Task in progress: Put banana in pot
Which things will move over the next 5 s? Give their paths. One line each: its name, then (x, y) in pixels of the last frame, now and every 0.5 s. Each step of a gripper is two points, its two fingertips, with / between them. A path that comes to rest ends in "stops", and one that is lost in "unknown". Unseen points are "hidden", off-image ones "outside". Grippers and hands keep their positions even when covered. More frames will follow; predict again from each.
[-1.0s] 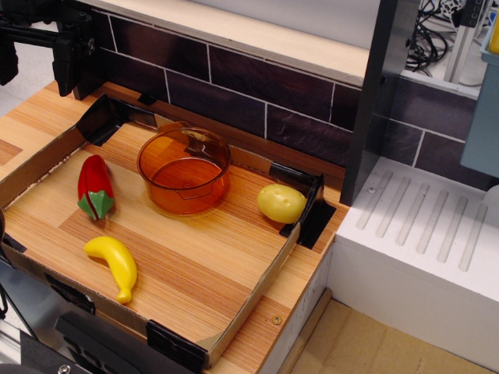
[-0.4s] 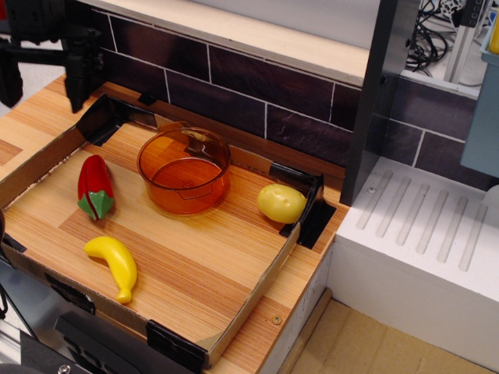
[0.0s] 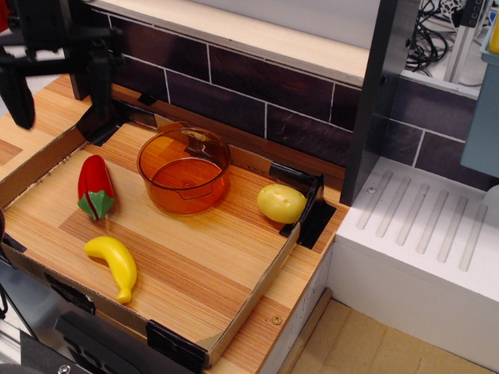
yellow toy banana: (118, 263) (118, 263) (118, 263) (119, 262) (120, 261) (122, 259) (127, 237) (139, 177) (154, 113) (164, 132) (178, 156)
black robot gripper: (26, 128)/(103, 122) (58, 182)/(134, 164) (75, 229)/(148, 207) (83, 251)/(148, 232) (94, 262)/(147, 246) (104, 273)/(147, 260) (115, 258)/(151, 246) (131, 197)/(164, 183) (150, 130)/(177, 115) (152, 138)/(186, 119) (153, 140)/(197, 117)

